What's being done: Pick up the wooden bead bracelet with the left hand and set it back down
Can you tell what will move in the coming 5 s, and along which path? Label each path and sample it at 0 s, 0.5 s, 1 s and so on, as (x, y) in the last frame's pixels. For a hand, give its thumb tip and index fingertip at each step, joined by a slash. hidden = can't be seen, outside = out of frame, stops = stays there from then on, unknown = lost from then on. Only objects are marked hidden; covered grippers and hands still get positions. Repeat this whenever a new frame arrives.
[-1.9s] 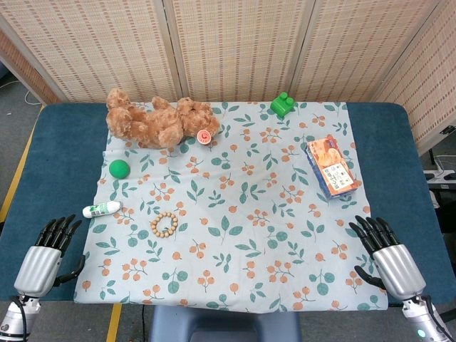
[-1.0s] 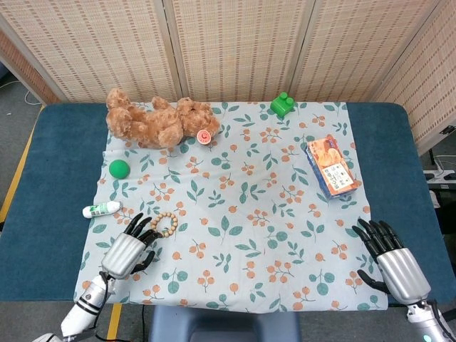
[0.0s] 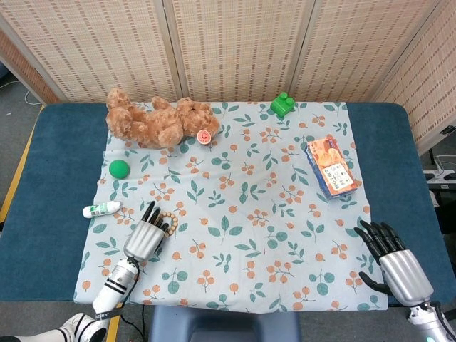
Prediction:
wooden bead bracelet: (165, 224) (161, 224) (153, 219) (148, 217) (147, 216) (143, 218) (125, 195) (119, 179) (115, 168) (122, 175) (131, 186)
left robot hand: (162, 237)/(167, 226) (161, 233)/(166, 226) (155, 226)/(160, 219) (150, 223)/(155, 217) (149, 223)/(153, 217) (146, 224)/(150, 217) (124, 191)/(128, 195) (115, 174)/(123, 180) (111, 164)/(124, 170) (114, 168)/(131, 180) (120, 177)/(138, 193)
right robot hand: (360, 273)/(355, 228) (361, 273)/(356, 228) (361, 273)/(356, 228) (361, 273)/(356, 228) (361, 273)/(356, 228) (361, 274)/(356, 229) (361, 276)/(356, 231) (359, 279)/(352, 234) (357, 281)/(349, 236) stops

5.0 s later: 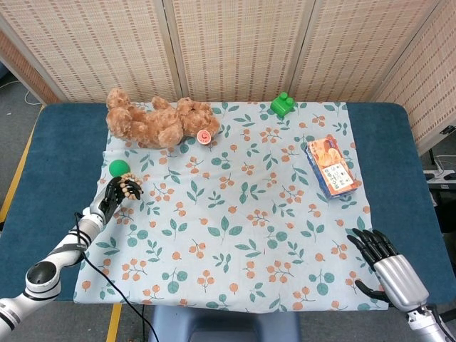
wooden bead bracelet: (131, 186) (138, 188) (141, 186) (143, 188) (143, 189) (143, 189) (148, 194) stops
left robot hand: (120, 177)/(138, 193) (128, 185)/(143, 196) (135, 180)/(146, 195) (137, 182)/(146, 197) (137, 184)/(143, 199) (135, 186)/(144, 201) (142, 189)/(153, 202) (145, 188)/(157, 202) (141, 186)/(155, 203) (140, 188)/(152, 206) (145, 192)/(152, 207)

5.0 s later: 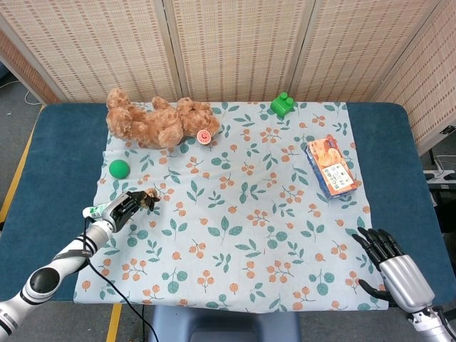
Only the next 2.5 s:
wooden bead bracelet: (149, 197) (150, 197) (150, 196) (148, 196) (158, 214) (173, 225)
left robot hand: (145, 192)/(152, 207) (146, 191)/(155, 206) (147, 192)/(158, 206) (148, 207)/(163, 206) (157, 224)/(167, 220) (163, 239)/(169, 214)

